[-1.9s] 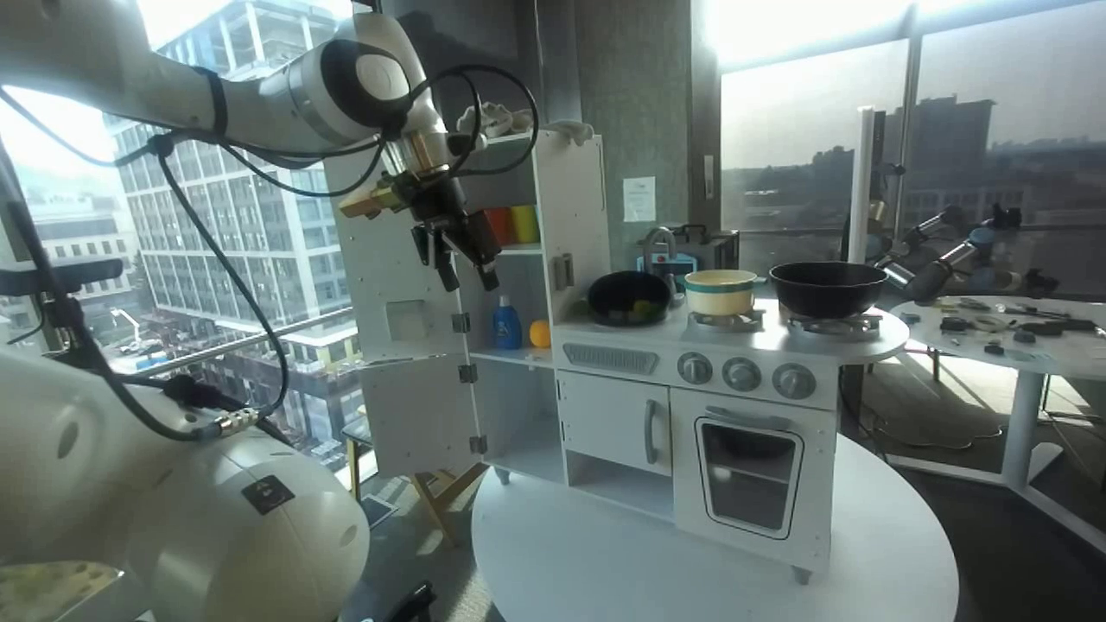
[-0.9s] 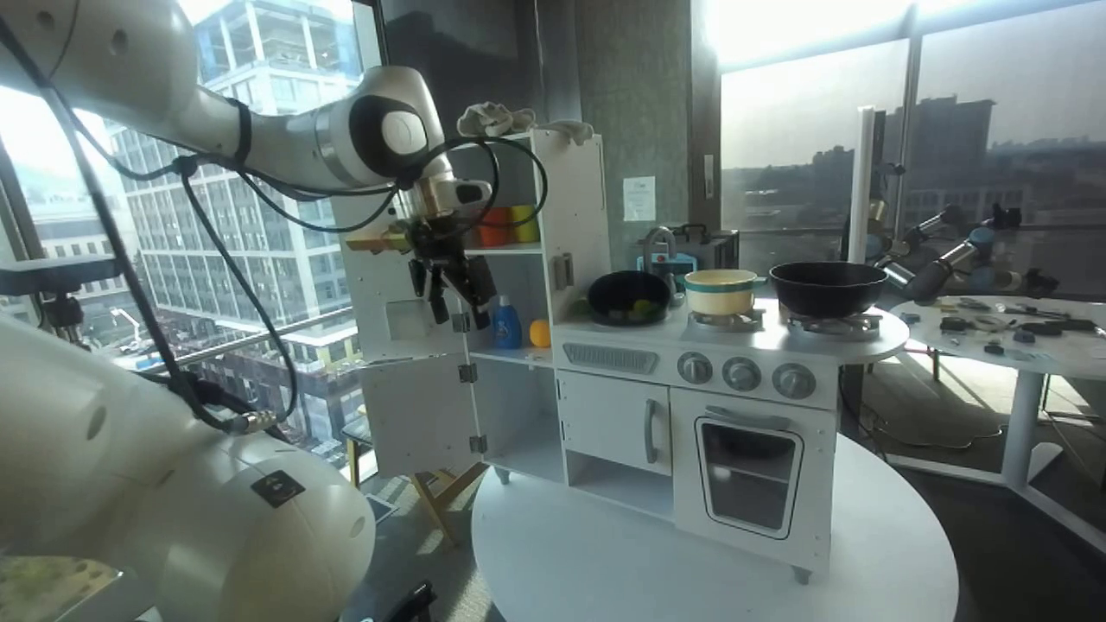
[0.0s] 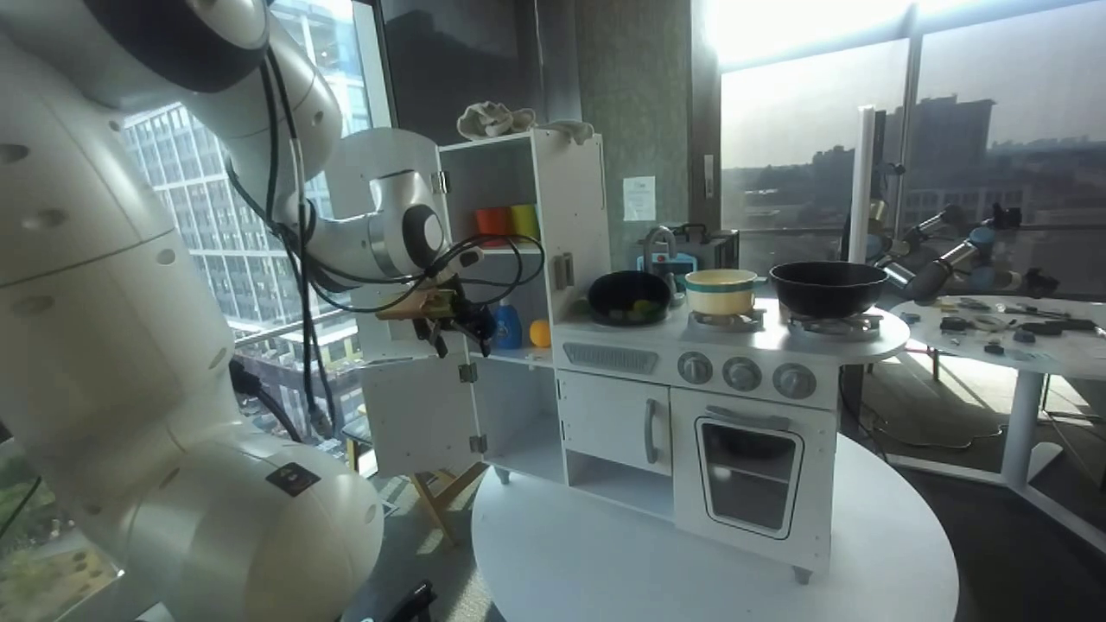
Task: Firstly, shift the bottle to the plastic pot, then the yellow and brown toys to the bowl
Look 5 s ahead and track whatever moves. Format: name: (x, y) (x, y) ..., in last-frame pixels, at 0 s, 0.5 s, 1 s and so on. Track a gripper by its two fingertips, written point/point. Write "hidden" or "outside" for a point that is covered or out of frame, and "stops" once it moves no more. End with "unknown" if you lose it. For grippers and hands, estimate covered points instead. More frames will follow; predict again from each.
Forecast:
gripper: (486, 353)/(446, 355) (502, 329)/(464, 339) (482, 311)/(445, 319) (475, 315)/(438, 322) (492, 307)/(454, 313) (517, 309)/(480, 313) (519, 331)/(483, 334) (512, 327)/(478, 334) (520, 317)/(487, 328) stops

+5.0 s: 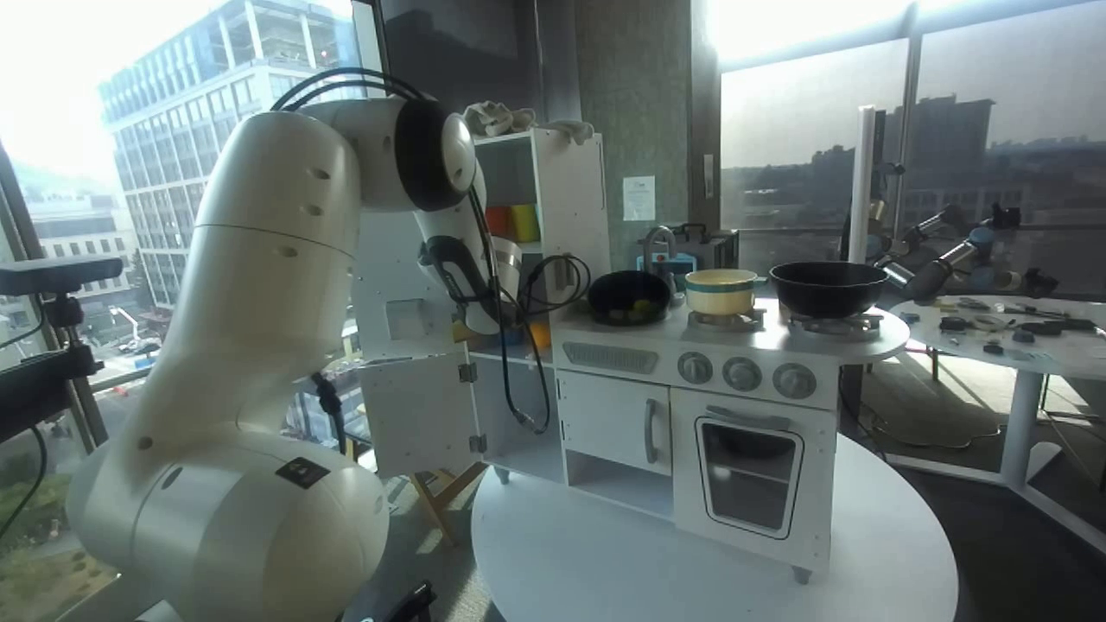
blue bottle: (510, 323) (500, 322) (489, 322) (482, 317) (501, 274) (546, 227) (591, 220) (637, 213) (680, 208) (709, 208) (716, 213)
gripper: (517, 318)/(496, 325) (512, 325)/(489, 330) (498, 314)/(476, 317) (488, 325)/(468, 321) (504, 270)/(487, 265) (559, 211)/(545, 206) (619, 171)/(604, 168) (645, 195)/(627, 190) (687, 215)/(668, 206) (721, 226)/(701, 213) (731, 239)/(713, 225)

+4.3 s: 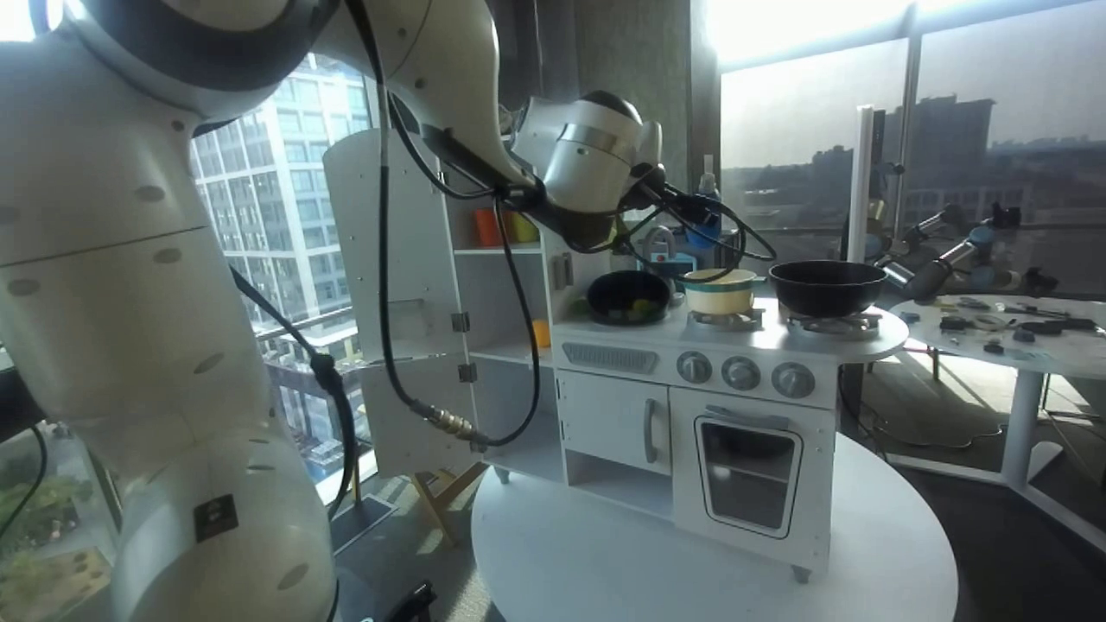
blue bottle: (707, 206) (714, 212) (721, 217) (727, 225) (718, 251) (725, 257) (725, 275) stops
gripper: (712, 221)/(692, 210) (731, 239)/(711, 225) (734, 234)/(715, 221) (740, 224)/(721, 213) (729, 250)/(712, 239) (736, 257)/(719, 247) (737, 259)/(711, 244) (719, 247)/(694, 232) (636, 278)/(615, 261) (558, 327)/(537, 316) (518, 368)/(487, 359)

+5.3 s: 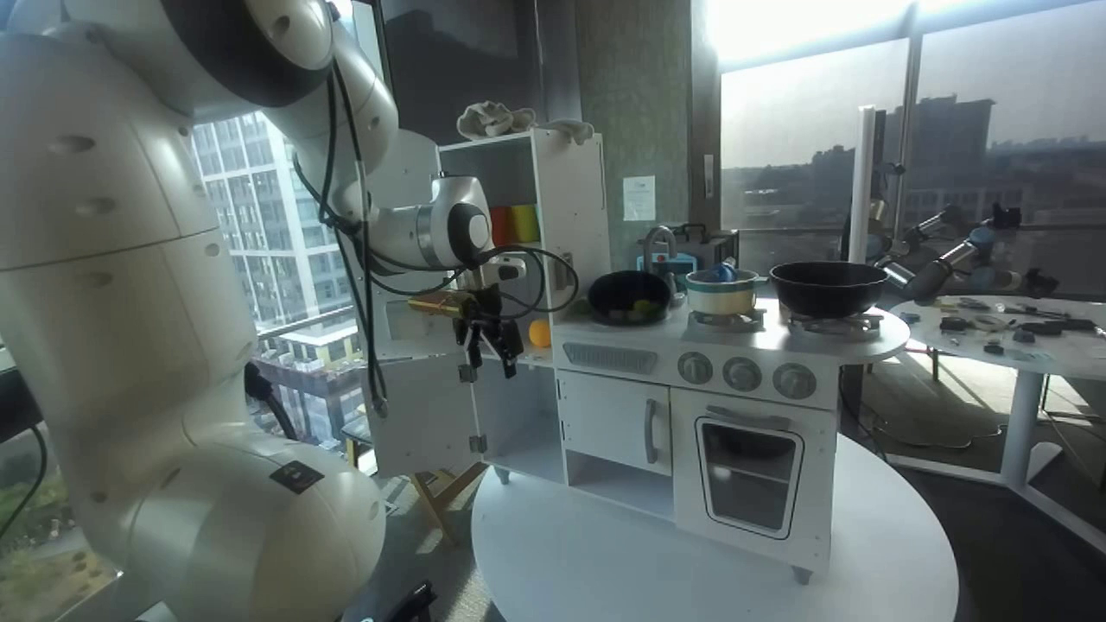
gripper: (511, 375)/(479, 367) (511, 381)/(478, 374) (518, 367)/(482, 372) (523, 318)/(490, 329) (549, 307)/(516, 316) (546, 309)/(513, 315) (537, 320)/(505, 326) (549, 329)/(521, 336) (555, 327)/(533, 332) (545, 329)/(536, 330) (533, 331)/(527, 331)

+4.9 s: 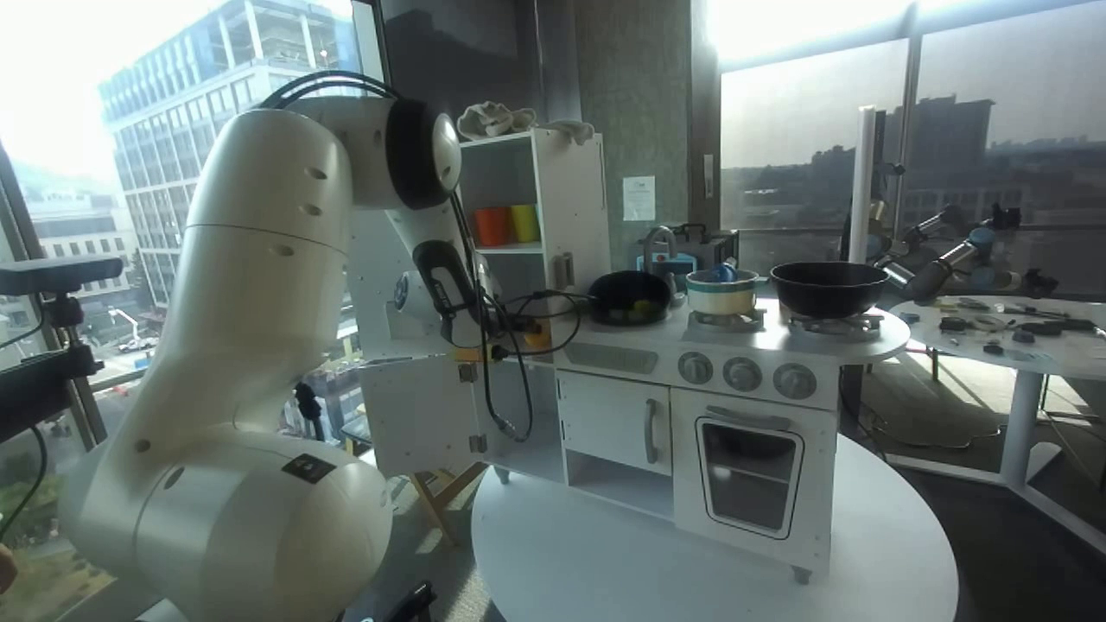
round yellow-orange toy: (536, 335) (510, 341) (485, 330) (472, 327) (512, 287) (563, 237) (613, 199) (638, 236) (637, 263) (632, 278) (623, 292)
gripper: (536, 329)/(531, 329) (513, 337)/(508, 337) (485, 328)/(479, 328) (476, 323)/(472, 323) (471, 292)/(469, 290) (531, 229)/(529, 228) (622, 193)/(615, 194) (644, 236)/(635, 236) (641, 262)/(633, 261) (636, 280)/(629, 278) (640, 281)/(616, 277)

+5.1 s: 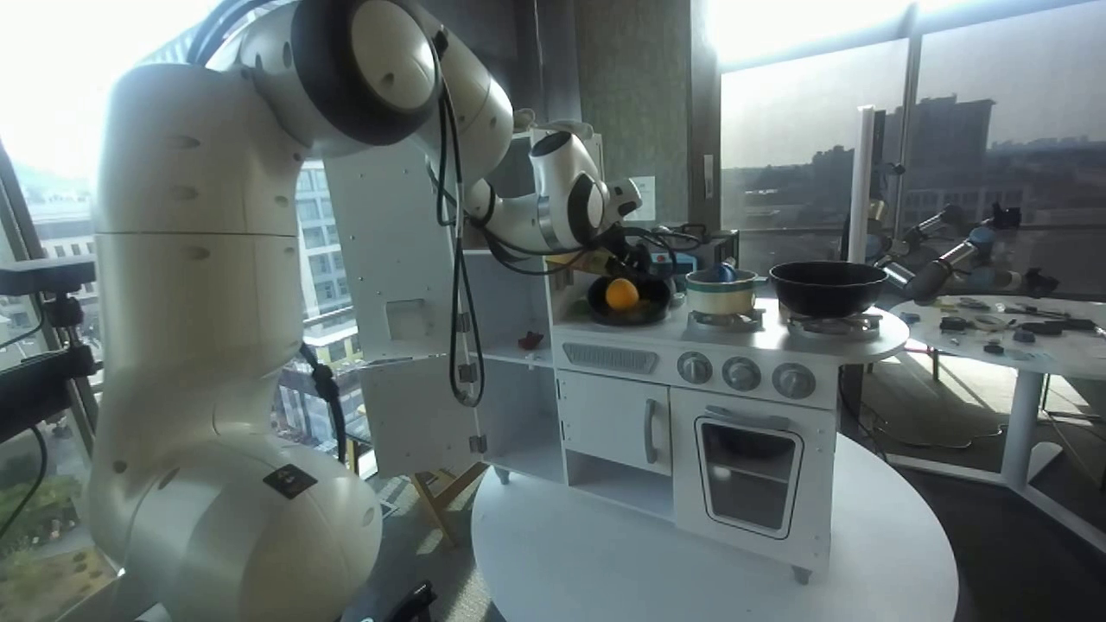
gripper: (642, 279)/(613, 274) (648, 273)/(613, 267) (646, 255)/(613, 255) (590, 280)/(564, 285) (529, 328)/(507, 332) (510, 335)/(483, 342) (518, 323)/(485, 326) (538, 333)/(505, 334) (542, 341)/(510, 342) (537, 341)/(512, 342) (526, 341)/(518, 341)

